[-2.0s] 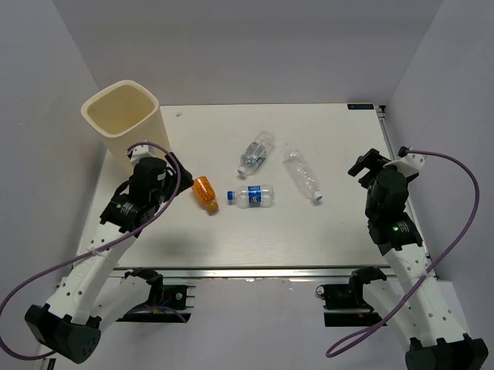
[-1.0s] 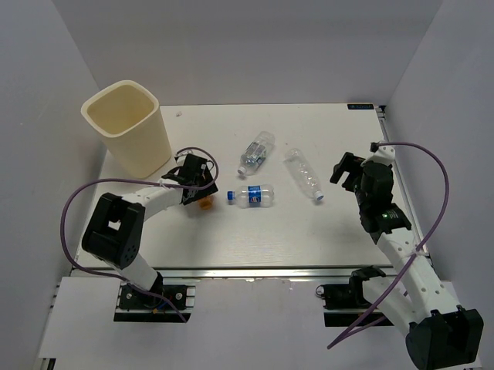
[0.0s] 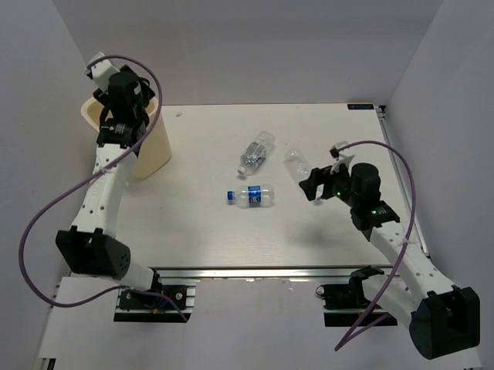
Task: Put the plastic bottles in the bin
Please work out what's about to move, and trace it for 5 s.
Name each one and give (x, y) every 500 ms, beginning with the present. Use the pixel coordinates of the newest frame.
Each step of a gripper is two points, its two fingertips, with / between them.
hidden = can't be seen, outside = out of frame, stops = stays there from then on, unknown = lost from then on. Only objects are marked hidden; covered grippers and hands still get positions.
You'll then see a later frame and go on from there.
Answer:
bottle with blue label and cap: (252, 196) (252, 196) (252, 196) (252, 196) (250, 193) (243, 171) (238, 164) (228, 131) (139, 93) (118, 129) hidden
robot's left gripper: (125, 98)/(141, 85) (108, 98)/(130, 82) (134, 108)/(154, 92) (179, 140)/(195, 127) (189, 148)/(207, 137) (214, 155)/(232, 145) (230, 149)/(240, 144) (216, 106)/(227, 100) (107, 73)/(119, 61) (76, 98)/(93, 76) (99, 80)/(118, 61)
robot's right gripper: (300, 182)/(321, 174) (276, 206)/(287, 187) (263, 195)/(269, 174) (255, 206)/(260, 187) (254, 208)/(259, 194) (240, 185)/(248, 173) (233, 177)/(244, 167) (241, 179)/(256, 164) (288, 175)/(309, 168) (306, 187)/(327, 180) (303, 195)/(324, 189)

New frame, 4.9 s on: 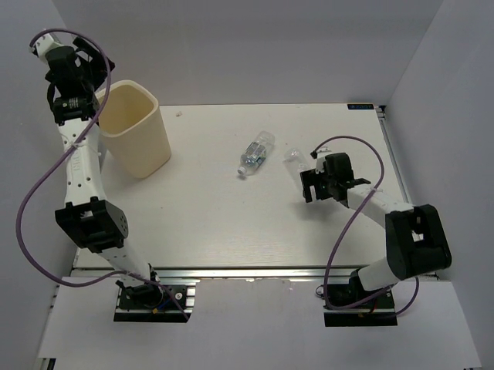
clear unlabelled bottle: (303, 175) (297, 171) (280, 153) (263, 155) (235, 142) (130, 87) hidden hidden hidden hidden hidden
robot's left gripper: (89, 78)/(107, 58) (182, 113)/(202, 102) (233, 135)/(253, 129) (251, 139)/(269, 135) (237, 129)/(251, 125) (87, 66)/(104, 53) (72, 90)/(95, 74) (96, 61)/(124, 48) (222, 96)/(245, 100) (252, 135)/(271, 143) (251, 148)/(268, 155)
robot's right gripper: (304, 194)/(325, 188) (301, 191)/(312, 188) (280, 180)/(289, 175) (262, 175)/(268, 169) (261, 182)/(273, 170) (274, 180)/(291, 171) (283, 181)/(302, 171) (286, 182)/(306, 173) (297, 181)/(318, 175) stops

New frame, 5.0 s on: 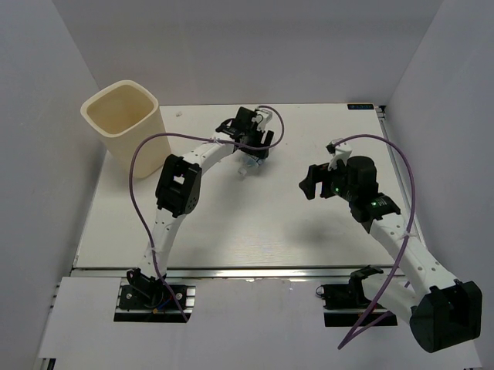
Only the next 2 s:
clear bottle with grey label: (256, 153) (227, 111) (136, 82) hidden hidden
robot's left gripper: (252, 149)/(268, 156) (238, 125)/(250, 127) (81, 58)/(95, 48) (89, 91)/(109, 74) (90, 118)/(109, 98)
robot's right gripper: (300, 183)/(321, 177) (302, 182)/(324, 175) (305, 180)/(328, 174) (306, 181)/(329, 176) (312, 174)/(337, 171)

